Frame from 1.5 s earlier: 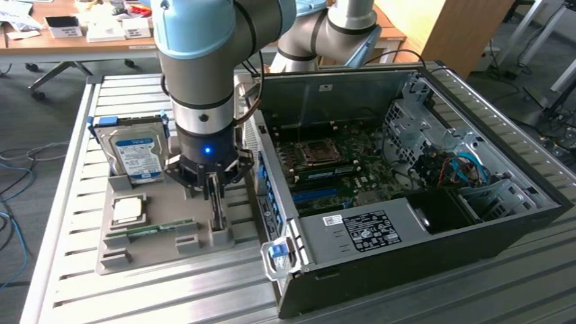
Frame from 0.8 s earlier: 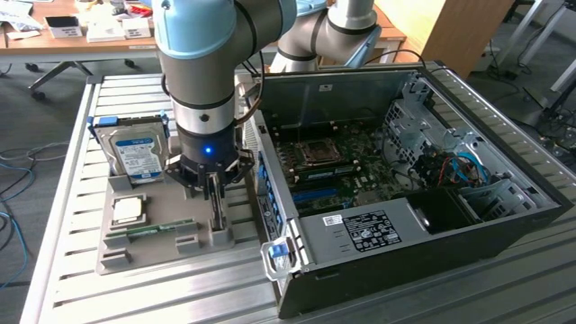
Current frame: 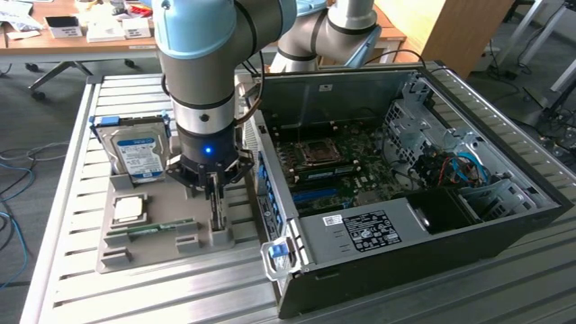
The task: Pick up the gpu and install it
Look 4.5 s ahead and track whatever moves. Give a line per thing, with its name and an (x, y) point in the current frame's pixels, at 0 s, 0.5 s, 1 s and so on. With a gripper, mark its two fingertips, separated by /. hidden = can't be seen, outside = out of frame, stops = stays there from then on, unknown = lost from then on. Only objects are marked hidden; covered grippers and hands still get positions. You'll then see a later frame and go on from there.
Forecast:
graphics card: (217, 200) (217, 200) (217, 200) (217, 200) (217, 200) (217, 198) (217, 195) (215, 189) (214, 184) (213, 178)
gripper: (222, 196)/(208, 197) (220, 196)/(210, 197) (220, 196)/(210, 197) (220, 196)/(210, 197) (220, 196)/(210, 197) (220, 195)/(210, 197) (220, 192)/(209, 193) (219, 186)/(209, 188) (218, 181)/(208, 182) (218, 175)/(207, 177)

